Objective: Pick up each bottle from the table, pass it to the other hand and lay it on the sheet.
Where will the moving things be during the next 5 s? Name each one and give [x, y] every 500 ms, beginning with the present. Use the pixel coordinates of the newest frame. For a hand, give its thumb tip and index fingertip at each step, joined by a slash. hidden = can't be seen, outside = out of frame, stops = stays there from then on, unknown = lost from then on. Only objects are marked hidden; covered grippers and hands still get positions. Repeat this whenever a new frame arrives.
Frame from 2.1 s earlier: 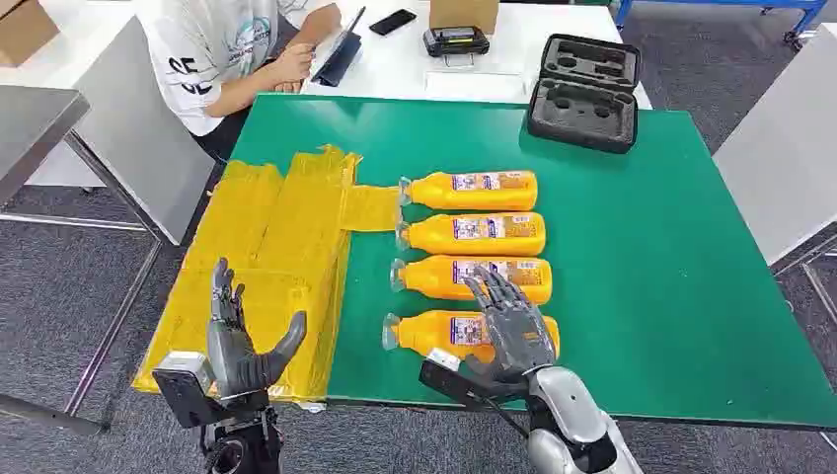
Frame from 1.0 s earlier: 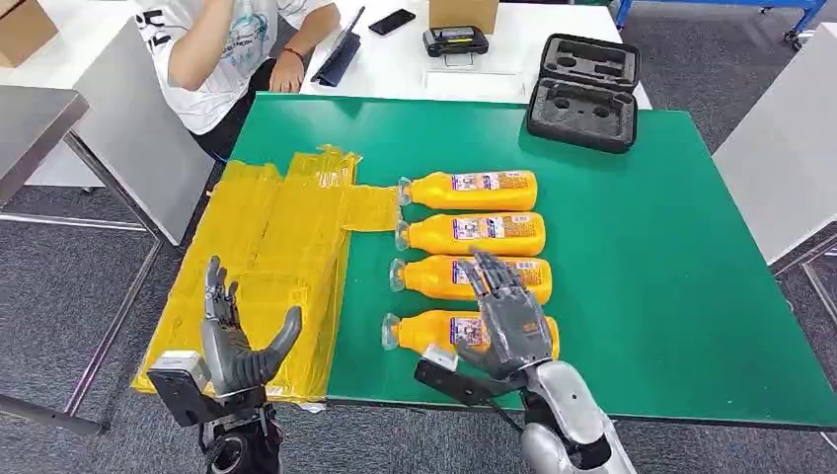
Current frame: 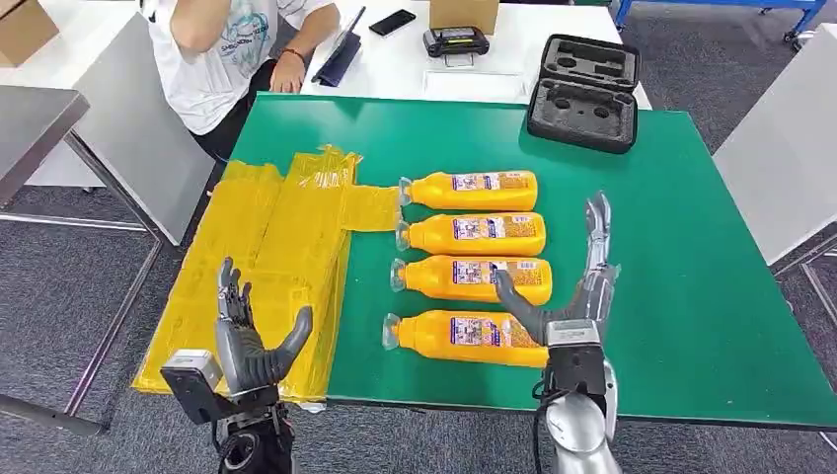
right robot hand: [500, 272]/[590, 200] [493, 278]/[575, 208] [493, 279]/[573, 213] [492, 282]/[569, 216] [484, 295]/[555, 223] [476, 324]/[508, 249] [476, 338]/[499, 262] [476, 349]/[493, 274] [475, 359]/[488, 286] [476, 363]/[486, 292] [476, 365]/[486, 295]
human hand on the left: outside outside outside outside outside [296, 28]/[307, 30] [297, 31]/[306, 37] [303, 38]/[313, 44] [312, 47]/[323, 51] stops

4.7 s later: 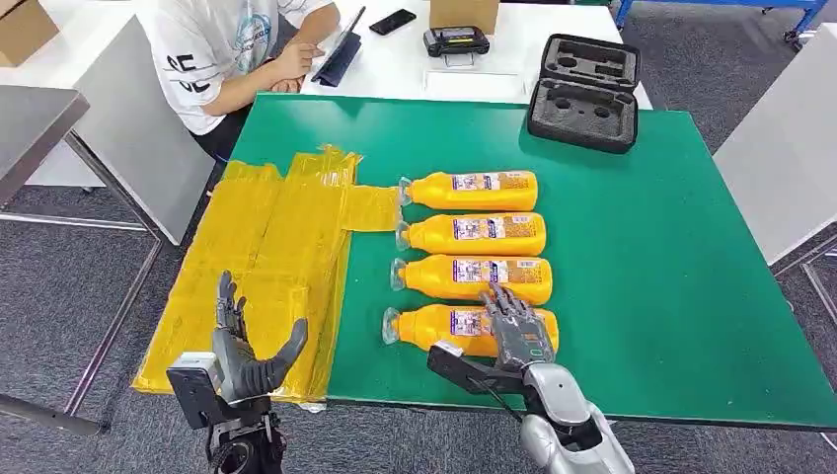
orange detergent bottle: [475, 331] [475, 332] [475, 333] [476, 333] [478, 333] [472, 330] [459, 312] [468, 276] [432, 285] [381, 312] [362, 326]
left robot hand: [301, 321]/[226, 272] [302, 323]/[227, 274] [302, 324]/[228, 275] [302, 323]/[229, 273] [304, 322]/[231, 272] [306, 321]/[232, 271] [308, 322]/[235, 273] [310, 327]/[250, 276] [326, 338]/[296, 287] [348, 347]/[330, 296] [357, 348]/[337, 288]
right robot hand: [476, 364]/[485, 293] [477, 365]/[486, 297] [478, 367]/[487, 300] [482, 368]/[487, 303] [485, 367]/[490, 307] [486, 364]/[487, 306] [482, 350]/[480, 293] [477, 318]/[494, 261] [442, 327]/[458, 266] [399, 352]/[405, 288] [383, 367]/[387, 303]

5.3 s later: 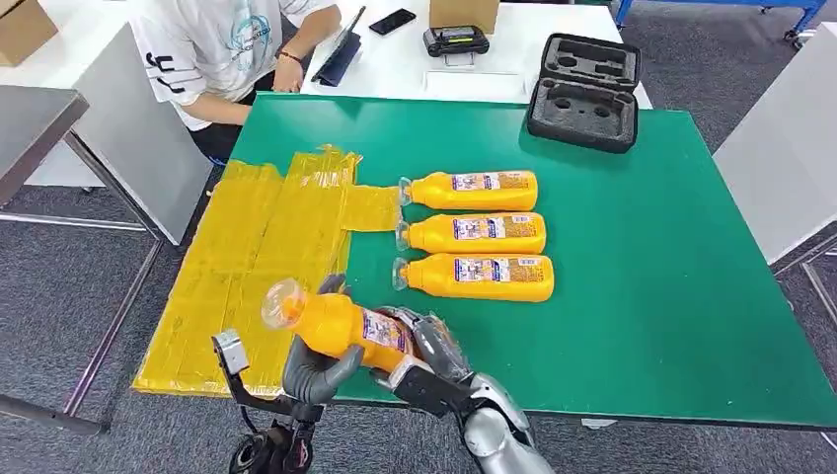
orange detergent bottle: [351, 331] [351, 331] [353, 332] [352, 330] [335, 318] [258, 259] [233, 258] [241, 284] [234, 282] [227, 270] [224, 263]
left robot hand: [357, 348]/[340, 276] [351, 346]/[335, 274] [355, 346]/[339, 282] [355, 344]/[339, 287] [339, 330]/[322, 275] [281, 278]/[250, 219] [262, 282]/[235, 233] [259, 316]/[291, 264] [253, 319]/[290, 270] [247, 311]/[284, 265] [246, 308]/[285, 261]
right robot hand: [374, 373]/[378, 309] [364, 375]/[370, 312] [361, 377]/[371, 312] [358, 376]/[370, 307] [358, 363]/[365, 282] [433, 327]/[399, 270] [478, 349]/[448, 274] [493, 350]/[480, 269] [473, 349]/[480, 269] [464, 348]/[473, 270] [460, 350]/[470, 274]

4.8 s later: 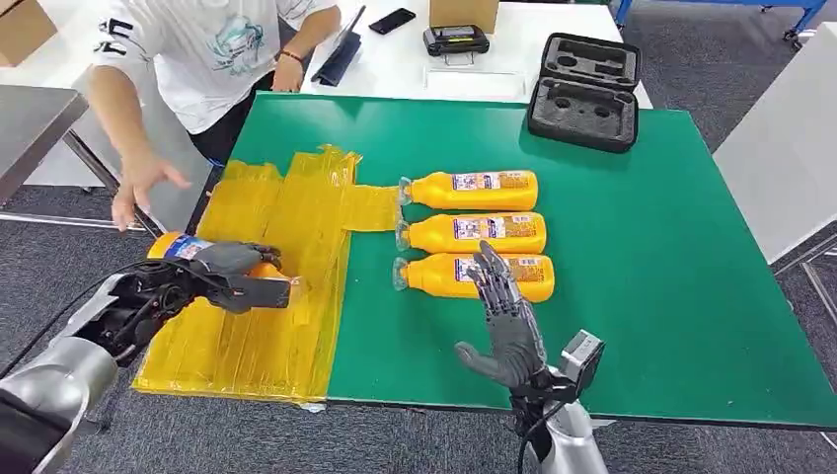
orange detergent bottle: [222, 263] [226, 263] [230, 262] [230, 259] [256, 192] [263, 171] [267, 162] stops
left robot hand: [243, 306]/[280, 262] [251, 310]/[293, 259] [259, 313]/[306, 257] [276, 297]/[306, 237] [282, 280]/[309, 232] [318, 288]/[301, 221] [328, 292]/[275, 232] [327, 294]/[258, 241] [325, 295]/[252, 242] [321, 297]/[244, 244] [315, 299]/[239, 246]
right robot hand: [459, 347]/[469, 271] [460, 354]/[471, 280] [462, 361]/[473, 288] [460, 365]/[472, 293] [459, 360]/[472, 288] [472, 332]/[507, 258] [483, 293]/[522, 218] [481, 276]/[509, 205] [479, 281]/[494, 213] [483, 288]/[483, 220] [491, 293]/[483, 225]
human hand on the left: [187, 183]/[146, 212] [195, 203]/[156, 230] [204, 223]/[166, 249] [204, 221]/[175, 245] [216, 166]/[194, 200] [219, 151]/[208, 187] outside outside outside outside outside

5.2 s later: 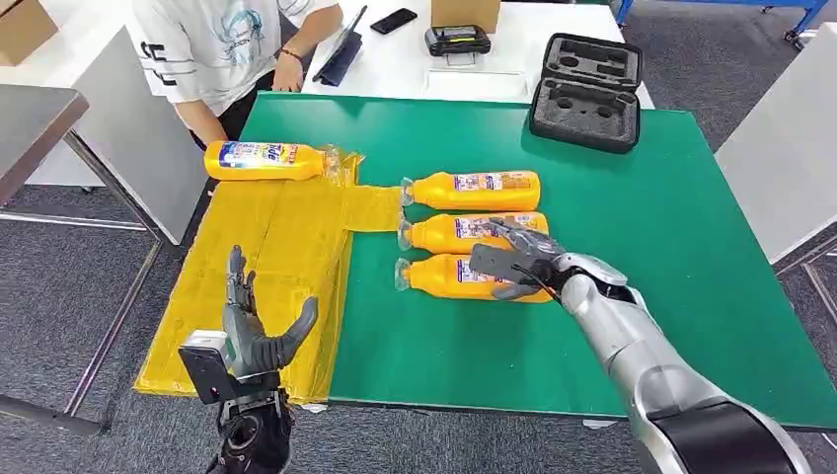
orange detergent bottle: [477, 276] [477, 276] [480, 276] [486, 279] [488, 282] [486, 281] [484, 280] [475, 279] [461, 277] [459, 274] [445, 270]
left robot hand: [313, 300]/[237, 247] [311, 300]/[237, 247] [311, 299]/[238, 246] [314, 298]/[241, 246] [316, 296]/[245, 244] [317, 295]/[245, 244] [318, 295]/[246, 244] [316, 298]/[245, 247] [314, 303]/[244, 253] [313, 304]/[241, 254] [321, 312]/[265, 254]
right robot hand: [496, 295]/[485, 227] [507, 301]/[497, 229] [519, 318]/[509, 249] [534, 333]/[522, 262] [539, 336]/[528, 266] [536, 331]/[525, 266] [533, 327]/[523, 266] [521, 328]/[515, 266] [501, 331]/[501, 267] [497, 329]/[500, 265] [480, 329]/[487, 263]

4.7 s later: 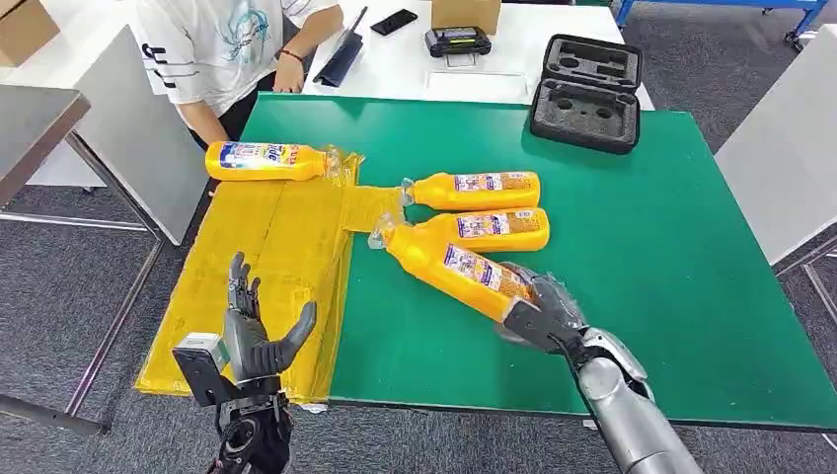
orange detergent bottle: [459, 274] [435, 267] [383, 280] [358, 295] [352, 306] [347, 310] [343, 314] [337, 311] [314, 280] [297, 260] [280, 264]
left robot hand: [311, 304]/[239, 254] [327, 317]/[282, 254] [363, 338]/[333, 280] [373, 335]/[351, 272] [369, 331]/[353, 257] [366, 330]/[352, 259] [362, 331]/[349, 270] [358, 327]/[345, 274] [347, 299]/[327, 245] [322, 284]/[306, 228] [283, 295]/[292, 238]
right robot hand: [497, 327]/[501, 264] [468, 330]/[477, 262] [421, 343]/[429, 271] [400, 356]/[405, 282] [394, 369]/[396, 292] [388, 376]/[392, 299] [386, 379]/[385, 299] [385, 376]/[380, 296] [410, 356]/[392, 289] [461, 347]/[423, 294] [493, 346]/[450, 280]
human hand on the right: [275, 85]/[282, 93] [271, 85]/[279, 93] [273, 85]/[281, 93] [276, 82]/[284, 92] [276, 84]/[284, 92] [280, 72]/[292, 80] outside outside outside outside [309, 10]/[305, 21]

